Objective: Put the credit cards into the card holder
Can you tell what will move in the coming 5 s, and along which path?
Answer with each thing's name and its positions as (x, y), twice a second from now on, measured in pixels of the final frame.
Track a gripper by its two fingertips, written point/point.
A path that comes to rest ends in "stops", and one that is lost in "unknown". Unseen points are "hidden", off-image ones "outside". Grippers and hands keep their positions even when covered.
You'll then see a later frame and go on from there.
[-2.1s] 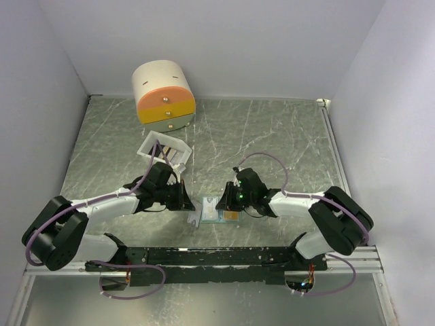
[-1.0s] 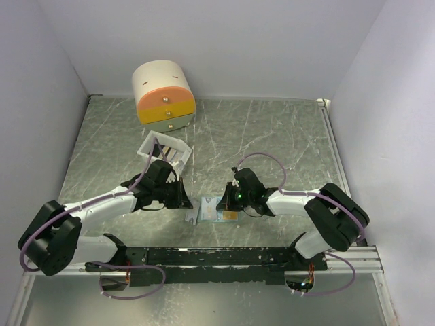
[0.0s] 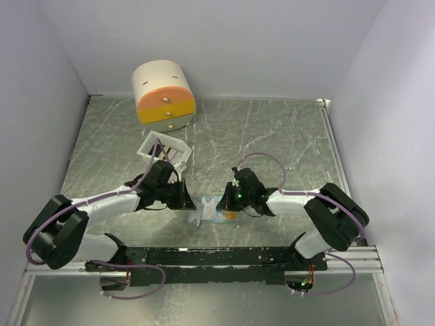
silver credit card: (196, 213) (193, 213) (195, 213) (198, 211) (203, 208) (211, 208) (213, 208) (210, 202) (210, 200) (213, 205) (215, 208)
robot's left gripper: (195, 208)/(195, 208) (192, 209)/(192, 209) (194, 208)/(194, 208) (197, 206)/(197, 206) (203, 203)/(203, 203) (211, 204)/(211, 204) (213, 203)/(213, 203) (205, 193)/(205, 193) (210, 196)/(210, 196) (214, 201)/(214, 201) (215, 204)/(215, 204)
robot's right gripper: (217, 208)/(217, 208) (217, 208)/(217, 208) (217, 208)/(217, 208) (216, 207)/(218, 208) (223, 201)/(228, 201) (228, 195)/(234, 196) (229, 197)/(236, 197) (224, 203)/(230, 204) (230, 203)/(235, 204) (236, 206)/(240, 207) (237, 206)/(240, 207)

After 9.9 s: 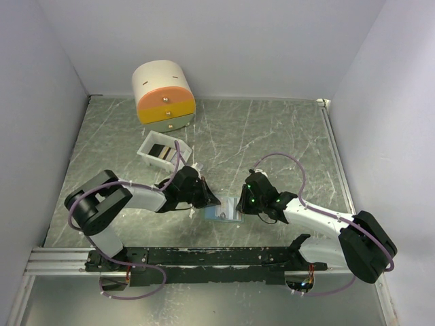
robot's left gripper: (220, 203)/(220, 203) (220, 203)/(220, 203) (222, 204)/(222, 204) (217, 205)/(223, 203) (214, 205)/(223, 202) (213, 206)/(221, 203) (217, 207)/(219, 206) (219, 207)/(221, 206) (212, 208)/(220, 208) (218, 215)/(223, 215) (217, 216)/(217, 216)

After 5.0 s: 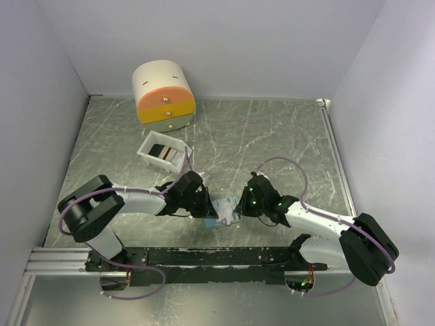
silver credit card: (224, 212) (220, 211) (217, 210) (216, 210) (218, 208) (219, 208) (220, 208) (222, 207) stops
robot's left gripper: (217, 216)/(217, 216) (213, 214)/(213, 214) (210, 212)/(210, 212) (210, 210)/(210, 210) (212, 211)/(212, 211) (208, 204)/(215, 202) (211, 202)/(218, 201) (215, 204)/(218, 203) (219, 202)/(223, 202) (216, 202)/(224, 201) (198, 169)/(210, 168)
robot's right gripper: (235, 210)/(238, 211) (232, 212)/(235, 213) (231, 214)/(233, 214) (230, 215)/(233, 215) (229, 215)/(231, 215) (232, 215)/(234, 215) (233, 210)/(236, 211) (233, 210)/(235, 210) (232, 210)/(234, 210) (232, 204)/(234, 204) (230, 198)/(236, 199)

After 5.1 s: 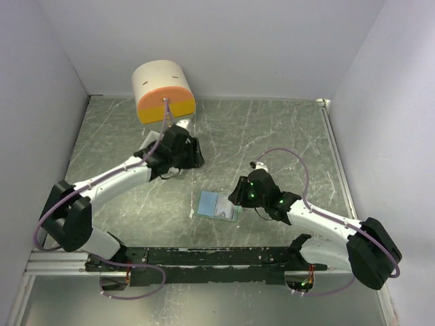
robot's left gripper: (192, 162)/(204, 161) (164, 141)/(179, 146) (161, 150)/(175, 158) (160, 150)/(174, 159) (151, 146)/(162, 152) (146, 143)/(157, 149) (147, 143)/(155, 147) (144, 141)/(152, 145) (146, 143)/(151, 146) (148, 144)/(150, 145) (150, 145)/(150, 145)

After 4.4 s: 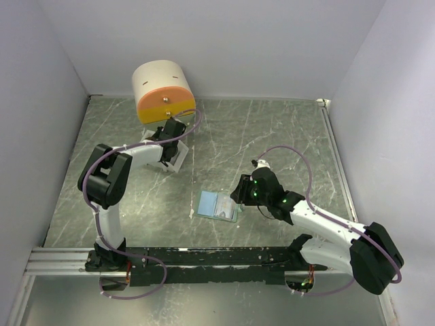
silver credit card: hidden hidden hidden hidden hidden (204, 178) (207, 185) (212, 190) (220, 195) (220, 198) (221, 201)
robot's left gripper: (148, 145)/(150, 146) (149, 144)/(150, 145) (155, 148)/(155, 148) (159, 144)/(159, 144) (187, 156)/(187, 156) (198, 183)/(198, 183) (201, 182)/(201, 182) (200, 192)/(202, 190) (200, 206)/(203, 205) (199, 211)/(199, 211) (200, 211)/(200, 211)
robot's right gripper: (232, 195)/(239, 196) (232, 195)/(239, 196) (231, 195)/(238, 196) (227, 189)/(234, 190) (222, 179)/(226, 179) (216, 181)/(220, 183) (214, 181)/(215, 182) (216, 185)/(217, 185) (225, 192)/(226, 192) (226, 195)/(227, 195) (225, 196)/(226, 196)

